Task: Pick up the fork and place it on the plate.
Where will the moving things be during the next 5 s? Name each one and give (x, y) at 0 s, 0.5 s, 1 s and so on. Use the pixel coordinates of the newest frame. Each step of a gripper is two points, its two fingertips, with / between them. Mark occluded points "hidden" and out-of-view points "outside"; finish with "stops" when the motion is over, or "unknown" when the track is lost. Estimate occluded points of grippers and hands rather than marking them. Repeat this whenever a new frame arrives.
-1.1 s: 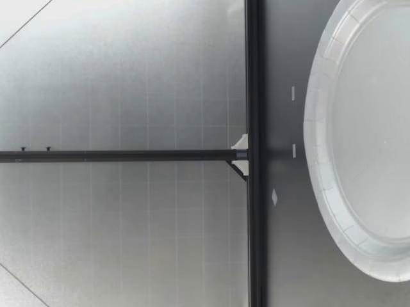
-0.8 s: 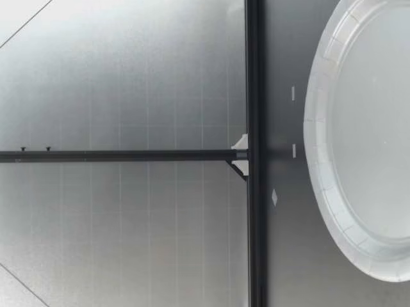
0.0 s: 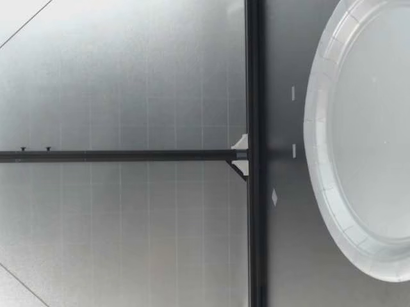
clear plastic fork: hidden hidden hidden hidden hidden hidden (31, 102) (89, 158) (93, 160) (101, 156) (92, 150)
right gripper: outside outside outside outside outside outside (19, 115)/(23, 112) (81, 170)/(83, 166) (85, 172)/(87, 168) (96, 167)/(96, 163) (85, 161)/(88, 159)
left gripper: outside outside outside outside outside outside (0, 254)/(2, 251) (0, 206)/(4, 204) (0, 207)/(1, 204) (0, 217)/(0, 214) (8, 221)/(16, 220)

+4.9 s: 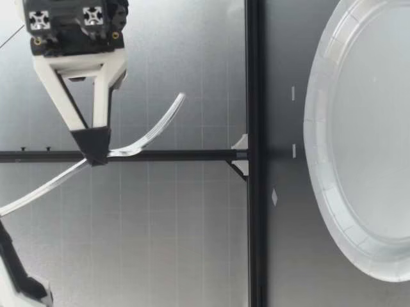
clear plastic fork: (102, 155) (50, 132) (24, 179) (35, 193) (47, 202) (66, 200) (132, 231) (320, 275) (397, 288) (397, 288) (400, 285)
right gripper: (99, 166)/(98, 162) (31, 143)/(49, 146) (15, 210)/(37, 213) (30, 220)/(50, 223) (43, 226)/(64, 229) (50, 209)/(82, 212) (36, 146)/(103, 150) (15, 97)/(80, 106) (26, 109)/(90, 120) (33, 113)/(97, 124) (32, 113)/(97, 124)
left gripper: (0, 216)/(0, 214) (39, 239)/(78, 244) (30, 253)/(85, 248) (41, 251)/(80, 247) (52, 250)/(77, 246) (75, 251)/(99, 249) (143, 263)/(168, 263) outside outside outside outside

